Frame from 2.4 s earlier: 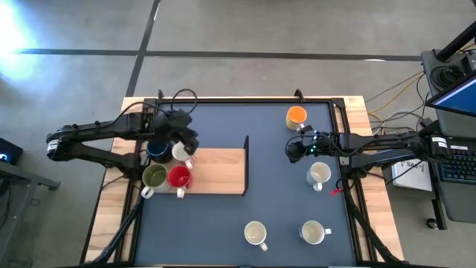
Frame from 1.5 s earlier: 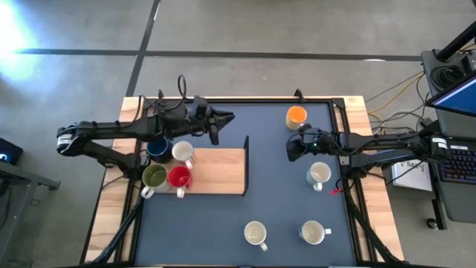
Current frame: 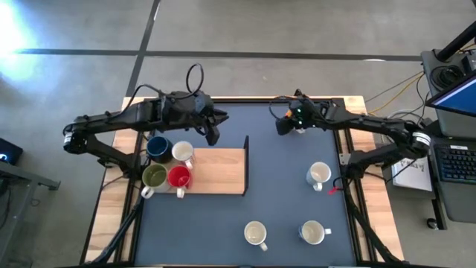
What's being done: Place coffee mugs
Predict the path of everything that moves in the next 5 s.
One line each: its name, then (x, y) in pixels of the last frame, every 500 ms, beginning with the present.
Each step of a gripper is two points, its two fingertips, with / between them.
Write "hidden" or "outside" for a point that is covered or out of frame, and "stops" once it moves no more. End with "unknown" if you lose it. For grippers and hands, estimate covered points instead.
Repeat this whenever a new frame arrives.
orange mug: (296, 118) (296, 120) (297, 121) (294, 126) (284, 134) (275, 141) (273, 168) (275, 195) (274, 201) stops
robot's left gripper: (227, 114)/(228, 116) (225, 116)/(226, 118) (224, 118)/(225, 120) (224, 118)/(225, 120) (222, 117)/(224, 119) (217, 120)/(218, 121) (211, 137)/(211, 139) (208, 153)/(209, 155) (207, 161)/(207, 164) stops
robot's right gripper: (278, 119)/(282, 118) (284, 117)/(289, 114) (285, 124)/(287, 123) (288, 120)/(288, 120) (277, 119)/(277, 119) (270, 144)/(270, 144) (273, 172)/(273, 172) (270, 204)/(270, 204) (268, 208)/(268, 208) stops

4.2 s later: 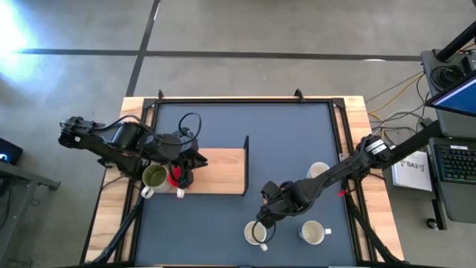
robot's left gripper: (207, 161)/(207, 164) (207, 162)/(207, 164) (207, 163)/(207, 165) (210, 163)/(210, 166) (220, 155)/(221, 157) (229, 133)/(230, 135) (229, 126)/(231, 128) (230, 127)/(231, 128) (238, 154)/(239, 156) (228, 201)/(228, 203) (229, 211)/(229, 214)
robot's right gripper: (267, 208)/(267, 208) (267, 208)/(267, 208) (265, 210)/(267, 206) (273, 191)/(274, 187) (290, 167)/(290, 163) (302, 147)/(303, 144) (304, 140)/(305, 137) (300, 142)/(300, 141) (302, 137)/(302, 136) stops

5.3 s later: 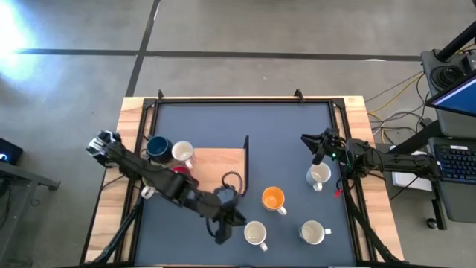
white mug with dark rim: (255, 234) (255, 234) (255, 234) (255, 234) (257, 233) (259, 230) (258, 229) (254, 226) (243, 215) (229, 195) (224, 180)
wooden tray with black handles: (198, 170) (204, 170) stops
dark blue mug: (159, 149) (164, 151) (166, 152) stops
white mug: (184, 153) (190, 155) stops
mug with green interior: (156, 179) (164, 182) (165, 182) stops
mug with red interior: (180, 179) (187, 180) (189, 181) stops
robot's left gripper: (245, 222)/(245, 224) (253, 231)/(254, 234) (249, 243)/(251, 251) (249, 244)/(250, 251) (250, 241)/(250, 249) (254, 239)/(254, 246) (256, 236)/(256, 243) (257, 240)/(257, 241) (244, 228)/(244, 228) (232, 205)/(232, 206) (221, 185)/(221, 185)

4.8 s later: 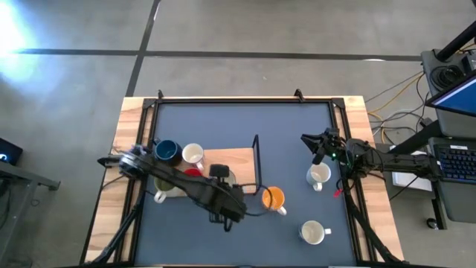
white mug with dark rim: (224, 180) hidden hidden hidden hidden hidden (215, 156) stops
robot's left gripper: (225, 191)/(225, 192) (220, 175)/(220, 176) (218, 163)/(218, 163) (218, 164)/(218, 165) (217, 163)/(217, 166) (216, 161)/(216, 164) (220, 164)/(221, 167) (232, 188)/(232, 191) (248, 203)/(249, 207) (256, 214)/(256, 218) (266, 225)/(266, 230)

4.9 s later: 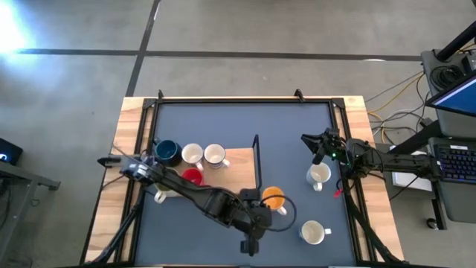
orange mug: (273, 199) (273, 199) (273, 199) (273, 199) (273, 199) (272, 200) (271, 202) (269, 203) (263, 206) (248, 202) (232, 192)
robot's left gripper: (264, 223)/(264, 227) (270, 222)/(270, 227) (273, 211)/(274, 218) (272, 207)/(273, 214) (270, 209)/(270, 216) (270, 206)/(271, 212) (266, 209)/(266, 214) (266, 212)/(266, 215) (265, 218)/(265, 218) (249, 217)/(249, 217) (231, 201)/(231, 201)

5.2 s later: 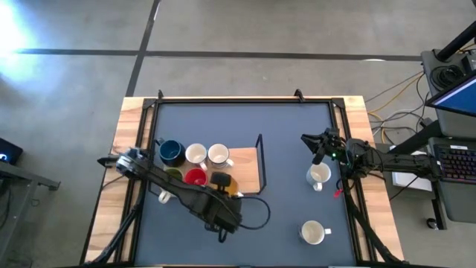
orange mug: (227, 187) (221, 184) stops
robot's left gripper: (226, 199)/(226, 199) (220, 196)/(220, 196) (219, 194)/(219, 194) (216, 193)/(216, 193) (215, 192)/(215, 192) (215, 190)/(215, 191) (218, 188)/(217, 191) (212, 180)/(211, 184) (196, 167)/(195, 171) (191, 148)/(191, 152) (184, 126)/(186, 130)
robot's right gripper: (301, 137)/(302, 136) (301, 137)/(302, 136) (301, 137)/(302, 136) (301, 137)/(302, 136) (301, 137)/(302, 136) (301, 137)/(302, 136) (301, 137)/(302, 136) (301, 137)/(302, 136) (301, 137)/(302, 136) (305, 131)/(306, 130) (309, 125)/(310, 124)

